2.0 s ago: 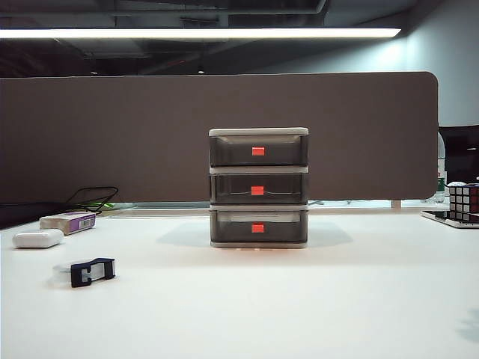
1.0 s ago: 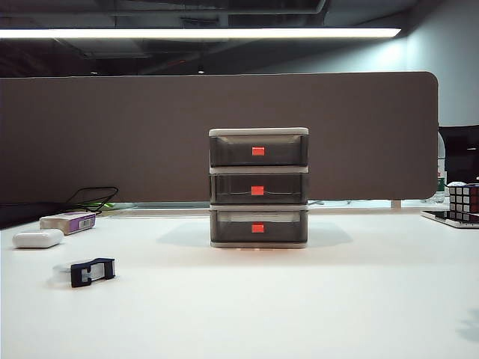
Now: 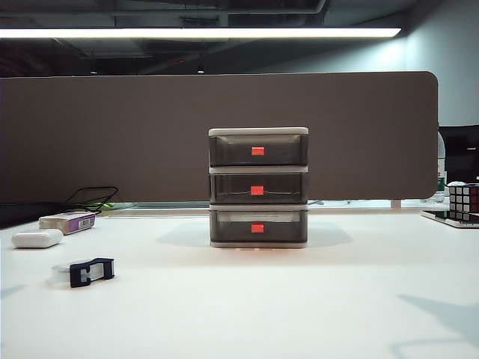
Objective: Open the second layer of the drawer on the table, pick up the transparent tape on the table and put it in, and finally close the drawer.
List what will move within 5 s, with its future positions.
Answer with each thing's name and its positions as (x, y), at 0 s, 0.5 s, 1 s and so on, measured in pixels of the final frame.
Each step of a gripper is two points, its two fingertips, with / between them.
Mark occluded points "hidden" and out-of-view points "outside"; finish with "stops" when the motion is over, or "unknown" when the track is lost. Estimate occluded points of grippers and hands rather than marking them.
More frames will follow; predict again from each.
robot's left gripper: outside (8, 126)/(9, 124) (25, 128)/(27, 127) (107, 157)/(109, 156) (235, 161)/(237, 160) (295, 132)/(305, 128) (254, 182)/(265, 181) (244, 196)/(269, 195) (249, 203)/(273, 203) (248, 191)/(272, 189) (253, 189)/(277, 188)
robot's right gripper: outside (478, 98)/(478, 98) (474, 75)/(474, 75) outside (455, 57)/(455, 57) (348, 104)/(348, 104) (315, 86)/(315, 86) stops

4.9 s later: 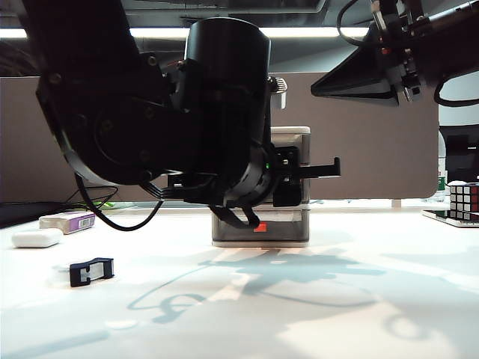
robot's left gripper: (255, 187)/(279, 185) (243, 194)/(266, 194) (245, 186)/(268, 185) (247, 188)/(270, 187) (257, 188)/(260, 188) (265, 191)/(268, 191) (261, 196)/(264, 196) (275, 203)/(291, 202) (261, 203)/(296, 201) (255, 193)/(288, 190) (249, 191)/(280, 187)
robot's right gripper: (314, 87)/(314, 87) (314, 88)/(314, 88) (314, 89)/(314, 89) (314, 89)/(314, 89) (313, 90)/(313, 90) (297, 122)/(297, 122) (286, 128)/(286, 128) stops

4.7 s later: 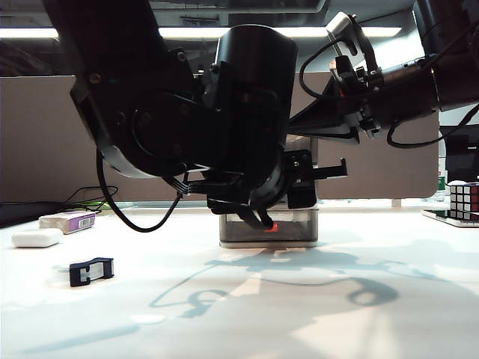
translucent drawer with red handle: (269, 188) (268, 188) (267, 188) (268, 187) (268, 187) (271, 188) (278, 188) (279, 189) stops
robot's left gripper: (253, 193)/(285, 189) (250, 191)/(279, 187) (263, 190)/(279, 188) (266, 190)/(273, 189) (268, 190)/(270, 189) (274, 192)/(276, 192) (285, 192)/(287, 192) (278, 201)/(281, 201) (290, 205)/(292, 205) (289, 201)/(292, 201) (277, 211)/(320, 211)
robot's right gripper: (285, 127)/(285, 127) (285, 127)/(285, 127) (285, 127)/(285, 127) (285, 128)/(285, 128) (286, 138)/(286, 138) (281, 140)/(281, 140) (281, 145)/(281, 145) stops

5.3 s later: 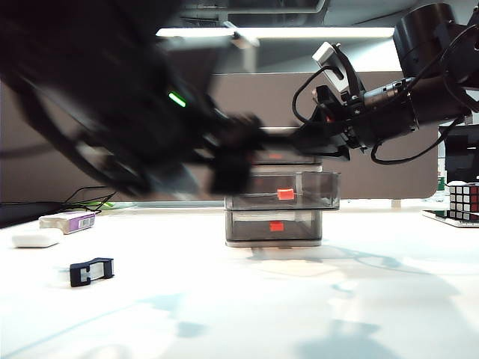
transparent tape with dark dispenser: (84, 272) (84, 272) (84, 272) (84, 272) (84, 272) (84, 272) (84, 272) (84, 272) (83, 272) (150, 180) (199, 164)
robot's left gripper: (204, 192)/(245, 194) (113, 172)/(142, 174) (60, 222)/(86, 241) (74, 237)/(99, 270) (56, 230)/(86, 235) (61, 270)/(88, 278) (67, 269)/(94, 279) (82, 272)/(106, 291) (85, 277)/(98, 288) (143, 182)/(156, 188) (222, 135)/(237, 139)

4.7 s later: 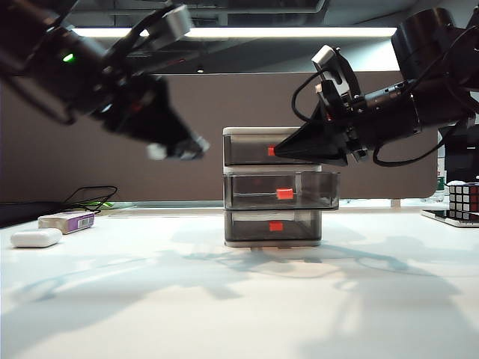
transparent tape with dark dispenser: (175, 150) (209, 170) (243, 191) (253, 198) (253, 198) (253, 197) (252, 194) stops
translucent drawer with red handle: (282, 191) (280, 191) (278, 191) (277, 191) (277, 191) (276, 191) (272, 188) stops
robot's left gripper: (179, 146)/(193, 150) (248, 130)/(264, 134) (266, 146)/(284, 151) (241, 107)/(256, 109) (236, 163)/(237, 163) (259, 185)/(260, 185) (259, 193)/(261, 193) (251, 184)/(252, 185) (192, 120)/(193, 120) outside outside
robot's right gripper: (276, 151)/(276, 151) (276, 151)/(276, 151) (274, 150)/(274, 150) (274, 150)/(274, 150) (274, 150)/(274, 150) (271, 147)/(271, 147) (278, 106)/(278, 106) (280, 112)/(280, 112) (316, 51)/(316, 51) (416, 32)/(416, 32) outside

